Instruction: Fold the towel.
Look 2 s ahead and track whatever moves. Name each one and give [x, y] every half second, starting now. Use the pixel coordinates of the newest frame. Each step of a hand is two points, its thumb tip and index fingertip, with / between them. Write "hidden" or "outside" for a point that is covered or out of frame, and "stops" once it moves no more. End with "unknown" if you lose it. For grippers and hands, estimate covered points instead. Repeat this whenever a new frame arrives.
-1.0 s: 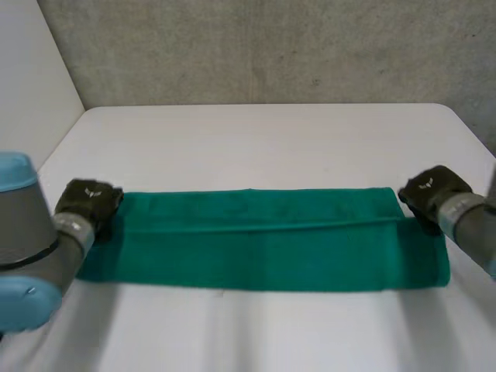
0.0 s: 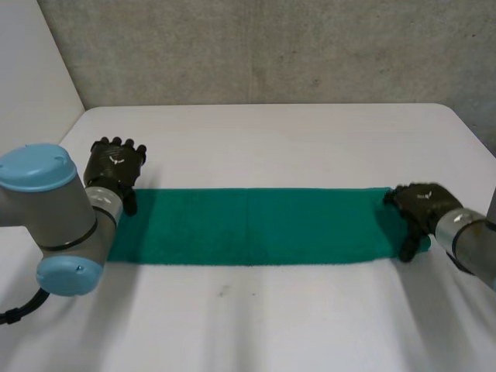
green towel: [263, 226] [300, 232] [266, 234] [259, 240] [256, 240]
left robot hand: [131, 212]/[142, 149] [131, 218]/[144, 154] [133, 216]/[146, 149] [148, 221]/[162, 154] [155, 221]/[171, 153]
right robot hand: [405, 257]/[387, 200] [440, 211]/[426, 186] [267, 200]/[244, 171] [313, 257]/[282, 206] [267, 208]/[248, 189]

